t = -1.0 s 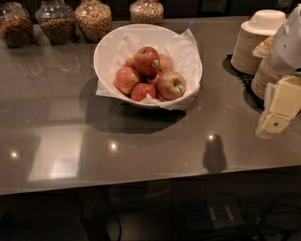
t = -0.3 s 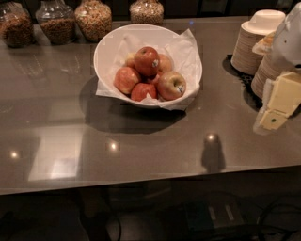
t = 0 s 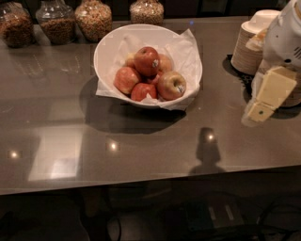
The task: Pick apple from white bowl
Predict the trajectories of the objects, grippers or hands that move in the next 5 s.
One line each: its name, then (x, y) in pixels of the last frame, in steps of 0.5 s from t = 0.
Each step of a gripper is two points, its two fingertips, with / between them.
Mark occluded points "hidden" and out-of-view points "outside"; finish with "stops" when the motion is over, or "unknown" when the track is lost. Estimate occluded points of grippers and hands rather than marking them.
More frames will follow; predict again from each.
robot gripper: (254, 122)/(246, 122) (230, 104)/(223, 104) (208, 87)/(203, 88) (191, 80)/(187, 78) (175, 76)/(173, 71) (161, 75)/(160, 65) (152, 74)/(152, 62) (146, 75)/(147, 61) (144, 76)/(144, 61) (145, 76)/(145, 61) (146, 72)/(146, 58)

